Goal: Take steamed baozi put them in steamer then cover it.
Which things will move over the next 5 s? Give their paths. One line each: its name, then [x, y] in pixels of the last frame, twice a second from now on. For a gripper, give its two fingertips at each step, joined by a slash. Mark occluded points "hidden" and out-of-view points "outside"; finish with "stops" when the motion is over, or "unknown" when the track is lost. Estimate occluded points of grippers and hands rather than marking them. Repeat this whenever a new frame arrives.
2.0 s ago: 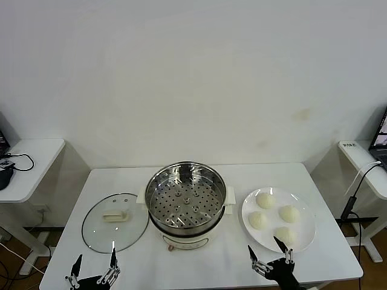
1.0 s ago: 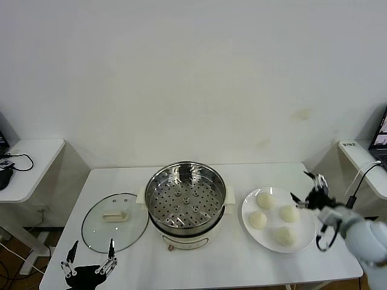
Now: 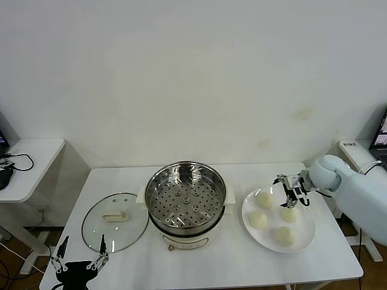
white baozi: [265, 200] [265, 200] [265, 199] [264, 196] [259, 171] [222, 160] [194, 169] [190, 173] [186, 178] stops
robot's left gripper: [71, 237]/[105, 236] [67, 236]/[101, 234] [66, 235]/[100, 234] [66, 234]/[101, 233] [71, 232]/[105, 231] [69, 233]/[103, 231] [63, 231]/[98, 228] [62, 229]/[97, 227] [60, 230]/[96, 227] [63, 226]/[98, 224] [67, 223]/[101, 222]
robot's right gripper: [274, 186]/[279, 207] [266, 190]/[271, 209] [263, 192]/[268, 207] [265, 189]/[269, 202] [254, 159]/[258, 174] [210, 150]/[217, 166] [182, 167]/[194, 179] [176, 174]/[189, 182] [174, 171]/[193, 182] [198, 155]/[212, 174] [252, 168]/[262, 191]

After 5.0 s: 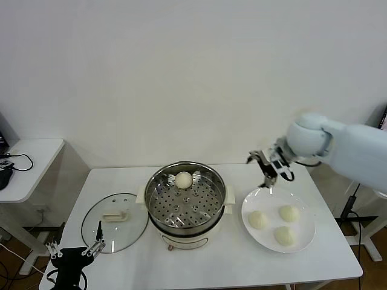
white baozi: [258, 220] [258, 220] [258, 220] [257, 219] [259, 212] [247, 183] [222, 175] [193, 185] [164, 195] stops
robot's left gripper: [67, 223]/[101, 222] [63, 224]/[97, 222] [60, 227]/[94, 224] [60, 227]/[94, 224] [60, 226]/[94, 224] [61, 223]/[95, 221] [57, 222]/[92, 219] [52, 219]/[87, 216] [50, 218]/[85, 215] [51, 218]/[86, 215] [57, 217]/[92, 215]
robot's right gripper: [252, 168]/[262, 191] [262, 196]/[270, 217] [257, 207]/[264, 228] [254, 211]/[260, 229] [257, 206]/[261, 221] [247, 173]/[251, 188] [207, 163]/[211, 180] [177, 180]/[180, 196] [163, 188]/[166, 203] [164, 182]/[169, 203] [201, 169]/[209, 191]

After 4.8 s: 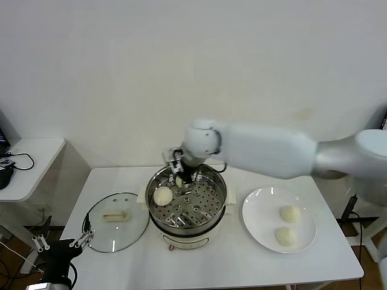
white baozi: [285, 236] [285, 236] [285, 236] [285, 236] [285, 236] [286, 236] [282, 219] [263, 173] [223, 185] [187, 199] [184, 209]
robot's left gripper: [54, 217]/[89, 214] [61, 217]/[95, 215] [61, 220]/[95, 218] [58, 222]/[92, 220] [57, 222]/[91, 220] [57, 222]/[91, 220] [57, 221]/[92, 219] [58, 219]/[93, 217] [54, 221]/[89, 219] [48, 223]/[83, 220] [46, 223]/[82, 220]
robot's right gripper: [179, 171]/[186, 194] [237, 175]/[247, 198] [269, 201]/[279, 224] [282, 218]/[293, 240] [284, 225]/[294, 247] [284, 228]/[291, 243] [280, 209]/[286, 225] [259, 163]/[263, 179] [211, 164]/[218, 181] [182, 192]/[194, 206] [177, 204]/[192, 213]

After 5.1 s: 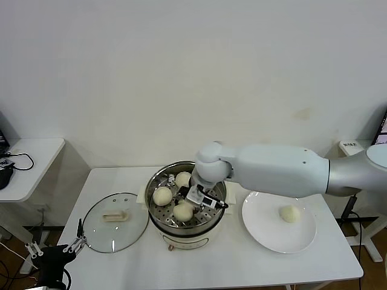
white baozi: [290, 213] [290, 213] [290, 213] [290, 213] [290, 213] [290, 213] [290, 213] [290, 211] [281, 193] [266, 166] [221, 169]
robot's left gripper: [46, 223]/[82, 219] [48, 222]/[84, 219] [51, 218]/[87, 216] [59, 216]/[94, 214] [60, 219]/[95, 217] [60, 221]/[94, 219] [61, 221]/[94, 219] [60, 221]/[94, 219] [60, 219]/[94, 217] [61, 216]/[95, 215] [58, 216]/[93, 213]
robot's right gripper: [177, 206]/[192, 215] [172, 199]/[193, 211] [198, 168]/[216, 186] [259, 169]/[268, 191] [289, 192]/[295, 214] [295, 201]/[300, 222] [291, 205]/[295, 223] [291, 206]/[294, 221] [291, 192]/[294, 207] [265, 156]/[268, 173] [218, 160]/[222, 179]

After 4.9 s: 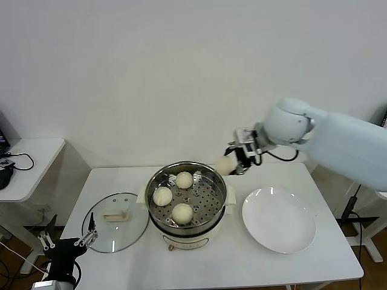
white baozi: [225, 165] [204, 184] [203, 192] stops
robot's left gripper: [59, 216]/[93, 214] [55, 216]/[90, 213] [55, 216]/[89, 213] [56, 216]/[90, 213] [58, 214]/[92, 212] [65, 212]/[98, 211] [70, 216]/[97, 225] [96, 216]/[108, 232] [102, 208]/[108, 223] [105, 199]/[110, 215] [108, 194]/[114, 209]
robot's right gripper: [225, 157]/[229, 175] [206, 176]/[209, 193] [205, 182]/[208, 199] [204, 171]/[206, 193] [204, 154]/[200, 178] [222, 130]/[204, 150] [310, 155]/[283, 159] [350, 187]/[321, 186] [362, 202]/[331, 199] [366, 208]/[335, 204] [368, 212]/[337, 208]

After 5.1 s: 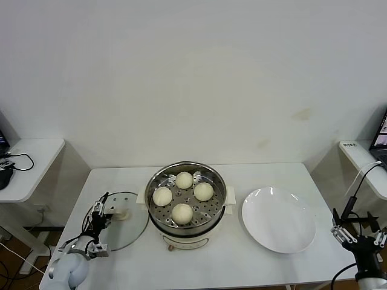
glass lid with cream handle: [115, 221] [114, 220] [103, 214] [93, 206] [102, 197] [133, 193] [164, 189] [184, 188] [185, 192] stops
robot's left gripper: [108, 194]/[114, 208] [110, 199]/[112, 205] [105, 198]/[105, 199] [80, 187]/[81, 188] [96, 170]/[97, 171] [133, 164]/[134, 166] [163, 163]/[163, 164] [180, 165]/[180, 166] [181, 169]/[182, 171] [182, 172]/[183, 174] [181, 169]/[184, 182]
robot's right gripper: [368, 213]/[337, 208] [364, 213]/[333, 208] [361, 211]/[330, 207] [349, 206]/[319, 204] [342, 205]/[311, 204] [328, 203]/[297, 203] [316, 202]/[287, 203] [311, 206]/[283, 207] [309, 206]/[281, 208] stops

